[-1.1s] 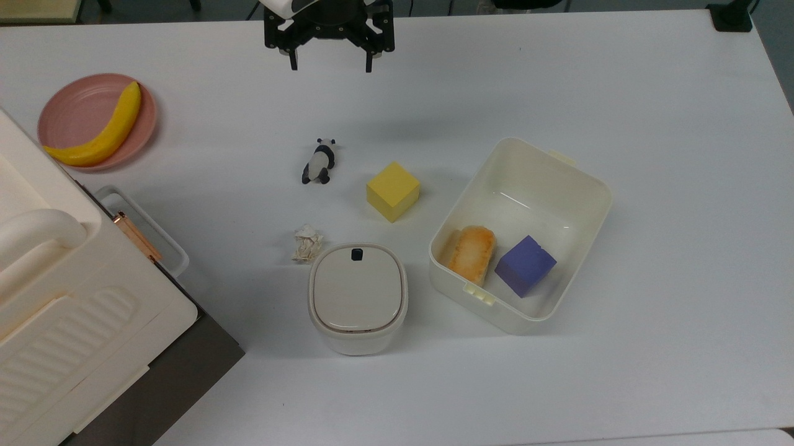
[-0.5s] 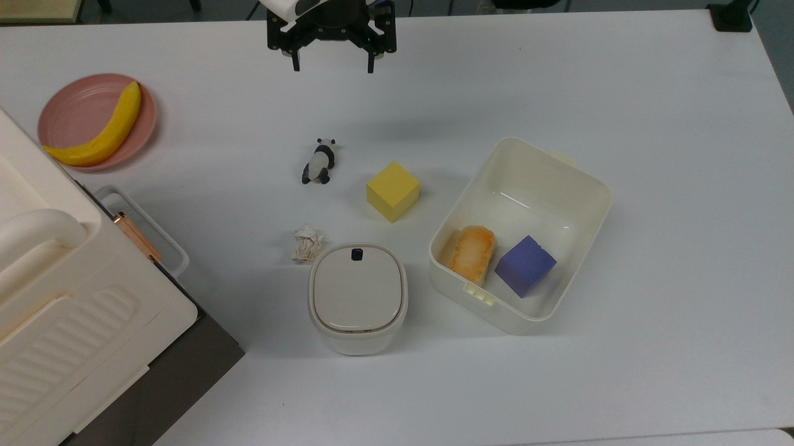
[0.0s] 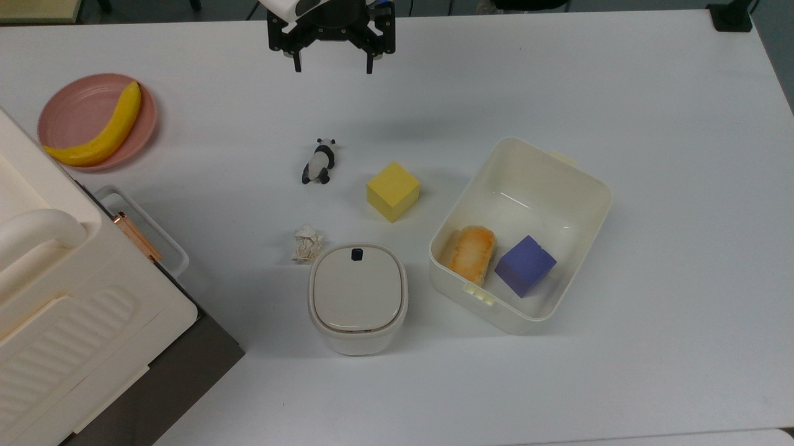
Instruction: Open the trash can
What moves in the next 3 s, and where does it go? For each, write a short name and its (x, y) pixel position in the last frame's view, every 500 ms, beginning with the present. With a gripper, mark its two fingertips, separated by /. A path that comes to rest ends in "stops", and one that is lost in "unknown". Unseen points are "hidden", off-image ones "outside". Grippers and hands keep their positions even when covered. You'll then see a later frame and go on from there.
gripper: (303, 66)/(368, 67) (309, 69)/(365, 69) (311, 91)/(367, 91) (347, 183)/(360, 183) (368, 244)/(369, 244) (369, 256)/(370, 256) (357, 206)/(371, 206)

